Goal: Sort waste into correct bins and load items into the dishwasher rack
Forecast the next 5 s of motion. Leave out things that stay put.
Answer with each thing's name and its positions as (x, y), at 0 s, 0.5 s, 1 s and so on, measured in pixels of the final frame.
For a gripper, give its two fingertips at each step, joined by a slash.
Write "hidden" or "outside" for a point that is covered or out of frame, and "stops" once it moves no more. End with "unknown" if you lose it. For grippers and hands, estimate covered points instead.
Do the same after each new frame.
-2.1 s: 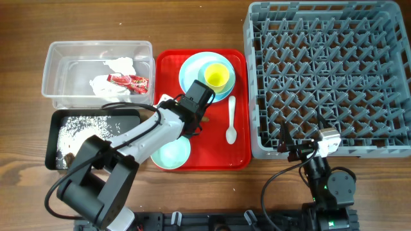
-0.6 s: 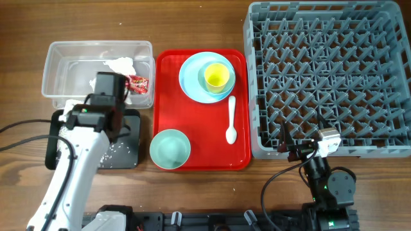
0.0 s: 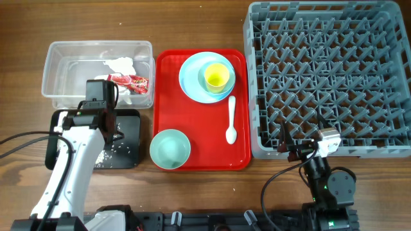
white plastic spoon: (231, 121) (231, 121) (231, 121) (231, 121) (231, 121) (231, 121) (231, 121) (236, 107) (245, 85) (257, 96) (267, 104)
robot's left gripper: (99, 134)/(100, 129) (100, 141)/(102, 129) (99, 143)/(103, 129) (99, 144)/(103, 129) (112, 109)/(124, 96) (234, 112)/(254, 112) (226, 134)/(240, 134) (231, 132)/(231, 132) (251, 107)/(251, 107) (266, 102)/(270, 102) (176, 118)/(188, 114)

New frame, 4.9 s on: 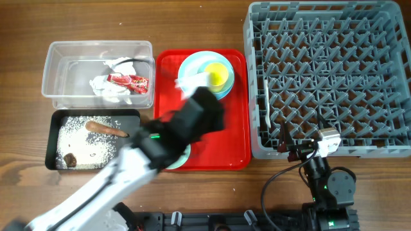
yellow cup: (216, 76) (216, 76) (216, 76) (216, 76) (216, 76) (216, 76) (210, 50) (230, 69) (237, 71) (245, 60) (284, 63)
robot's left gripper: (221, 106)/(231, 104) (120, 137)/(151, 118) (131, 120)/(160, 102) (162, 82)/(173, 75) (205, 81)/(215, 77) (203, 81)/(208, 79) (194, 55)/(194, 55) (210, 69)/(210, 69) (218, 71)/(218, 71) (197, 61)/(211, 57) (165, 74)/(183, 65)
robot's right gripper: (283, 121)/(317, 115) (296, 118)/(335, 114) (261, 146)/(284, 120) (253, 70)/(263, 67) (280, 82)/(298, 87) (279, 84)/(298, 88) (247, 81)/(268, 75) (248, 97)/(244, 69) (242, 89)/(239, 68) (241, 78)/(240, 64) (286, 71)/(305, 75)

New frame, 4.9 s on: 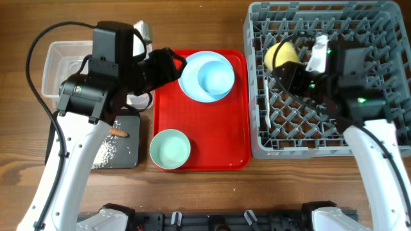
yellow cup: (281, 58) (296, 82) (294, 74) (293, 81) (289, 84) (288, 83) hidden (288, 83) stops
light blue bowl: (216, 78) (216, 78) (216, 78) (216, 78) (216, 78) hidden (217, 46) (271, 26) (287, 38) (294, 54) (294, 54)
robot's left gripper: (167, 70)/(184, 62) (168, 78)/(188, 71) (170, 79)/(189, 72) (170, 78)/(189, 71) (169, 78)/(189, 71) (95, 80)/(123, 57) (86, 81)/(113, 57) stops
robot's right gripper: (277, 70)/(295, 74) (287, 91)/(306, 96) (283, 86)/(302, 90) (283, 92)/(302, 96) (277, 69)/(294, 71) (194, 82)/(206, 75) (202, 75)/(202, 75) (278, 23)/(278, 23) (296, 31)/(297, 34) (304, 23)/(317, 25) (185, 95)/(198, 87)

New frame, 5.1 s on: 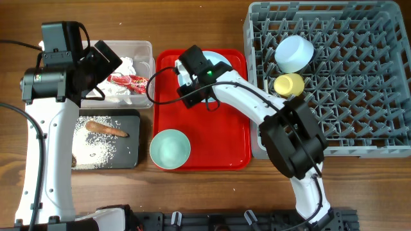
light blue plate: (206, 77) (230, 67) (257, 55) (231, 73) (214, 86) (227, 74) (266, 34) (268, 39) (257, 42) stops
robot's right gripper: (183, 99)/(196, 90) (190, 90)/(191, 90) (281, 15)/(281, 15) (266, 21)/(266, 21) (172, 98)/(187, 90) (191, 103)/(191, 103) (286, 11)/(286, 11) (272, 28)/(272, 28) (291, 28)/(307, 32) (170, 142)/(189, 131) (186, 137)/(191, 135)

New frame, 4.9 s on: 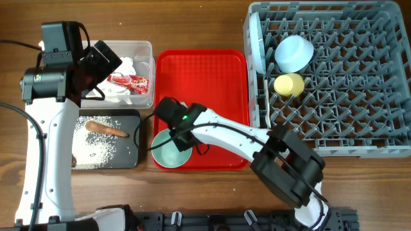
mint green bowl: (171, 148) (177, 147) (366, 96) (372, 98) (365, 85) (351, 74) (351, 76) (346, 75) (336, 71) (332, 76) (359, 100)
robot's right gripper: (185, 141)/(192, 137) (194, 137)/(194, 137) (391, 112)/(392, 112) (407, 119)/(408, 119) (364, 95)/(367, 95) (323, 67)/(356, 70) (313, 73)/(330, 73) (327, 75)/(327, 75) (335, 61)/(335, 61) (335, 72)/(335, 73) (366, 102)/(370, 116)

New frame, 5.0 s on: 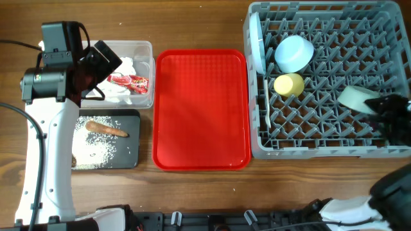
robot's left gripper: (85, 82)/(112, 58) (85, 82)/(112, 57) (85, 82)/(112, 58) (86, 82)/(112, 58) (85, 82)/(112, 58) (86, 82)/(113, 58) (51, 69)/(81, 41) (32, 136)/(59, 119) (83, 123)/(106, 112) (89, 128)/(120, 119) (89, 128)/(120, 119)
robot's right gripper: (366, 102)/(370, 116) (306, 65)/(335, 67) (313, 102)/(367, 74) (282, 121)/(317, 111) (280, 123)/(313, 114) stops

